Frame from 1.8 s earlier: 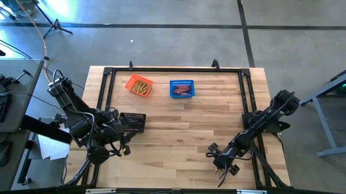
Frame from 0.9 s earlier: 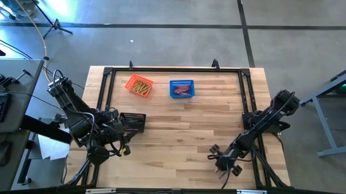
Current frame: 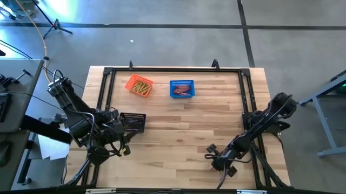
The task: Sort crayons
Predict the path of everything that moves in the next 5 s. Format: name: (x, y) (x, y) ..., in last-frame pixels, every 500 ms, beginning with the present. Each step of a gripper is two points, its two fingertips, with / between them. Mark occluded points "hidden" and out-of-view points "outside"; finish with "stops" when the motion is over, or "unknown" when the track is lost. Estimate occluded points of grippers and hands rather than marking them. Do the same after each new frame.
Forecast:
red crayon: (216, 165) hidden (193, 105) (183, 94) (180, 90) stops
robot's left gripper: (141, 123)/(142, 129) (141, 123)/(142, 128) (141, 121)/(143, 126) (144, 112)/(146, 117) (145, 110)/(147, 115) (145, 111)/(147, 116) stops
robot's right gripper: (214, 165)/(213, 164) (211, 160)/(211, 160) (196, 121)/(195, 120) (181, 93)/(181, 93) (174, 87)/(174, 86) (184, 96)/(185, 93) (218, 139)/(217, 137) (225, 160)/(224, 159) stops

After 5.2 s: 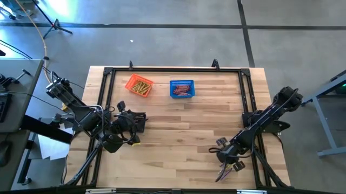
purple crayon: (226, 162) (226, 162) (224, 161) hidden (182, 123) (156, 109) (148, 114) (141, 119) (135, 123) stops
robot's right gripper: (227, 162)/(224, 159) (226, 161)/(223, 158) (223, 158)/(223, 157) (215, 151)/(214, 151) (181, 124)/(181, 124) (156, 110)/(156, 110) (133, 120)/(133, 119) (133, 123)/(133, 120) (148, 118)/(147, 114) (182, 120)/(182, 118) (214, 143)/(213, 140)

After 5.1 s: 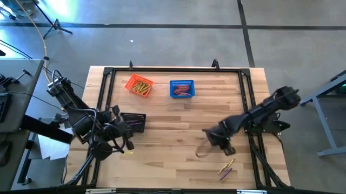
yellow crayon: (223, 169) (223, 169) (223, 169) hidden hidden hidden hidden (169, 103) (146, 84) (141, 83) (141, 84)
robot's right gripper: (221, 149)/(219, 145) (223, 166)/(221, 163) (222, 172)/(219, 169) (221, 173)/(218, 170) (218, 169)/(218, 169) (214, 165)/(214, 165) (194, 137)/(194, 137) (165, 102)/(165, 101) (141, 82)/(141, 82) (136, 74)/(136, 74) (137, 76)/(138, 75)

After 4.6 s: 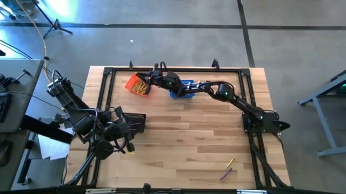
yellow crayon: (230, 163) (230, 163) (230, 163) (230, 163) (230, 163) (230, 163) (230, 163) hidden hidden hidden (195, 130)
robot's right gripper: (137, 74)/(137, 74) (137, 77)/(138, 75) (136, 81)/(136, 79) (160, 95)/(160, 93) (193, 126)/(192, 123) (196, 148)/(195, 145) (219, 161)/(219, 158) (231, 166)/(229, 163) (230, 161)/(228, 159) (225, 160)/(225, 160) (201, 143)/(201, 143)

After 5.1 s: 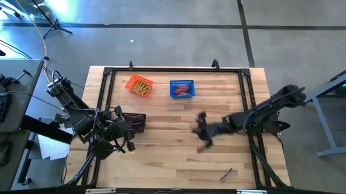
yellow crayon: (195, 130) (169, 106) (151, 90) (141, 83) (141, 85) stops
robot's right gripper: (193, 132)/(193, 132) (168, 102)/(168, 102) (145, 89)/(145, 89) (139, 82)/(139, 81) (141, 79)/(142, 77) (143, 86)/(144, 84) (154, 99)/(154, 99) (194, 133)/(194, 133) (217, 157)/(217, 157) (221, 164)/(221, 164) (225, 173)/(225, 173)

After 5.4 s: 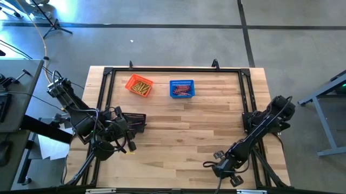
purple crayon: hidden hidden hidden hidden hidden hidden hidden (157, 115) (139, 116) (136, 122) (135, 122)
robot's right gripper: (225, 176)/(225, 176) (228, 178)/(224, 173) (227, 176)/(223, 171) (226, 178)/(222, 173) (223, 173)/(223, 172) (218, 168)/(218, 168) (181, 142)/(181, 142) (157, 116)/(157, 116) (137, 117)/(137, 117) (135, 122)/(134, 120) (139, 121)/(139, 117)

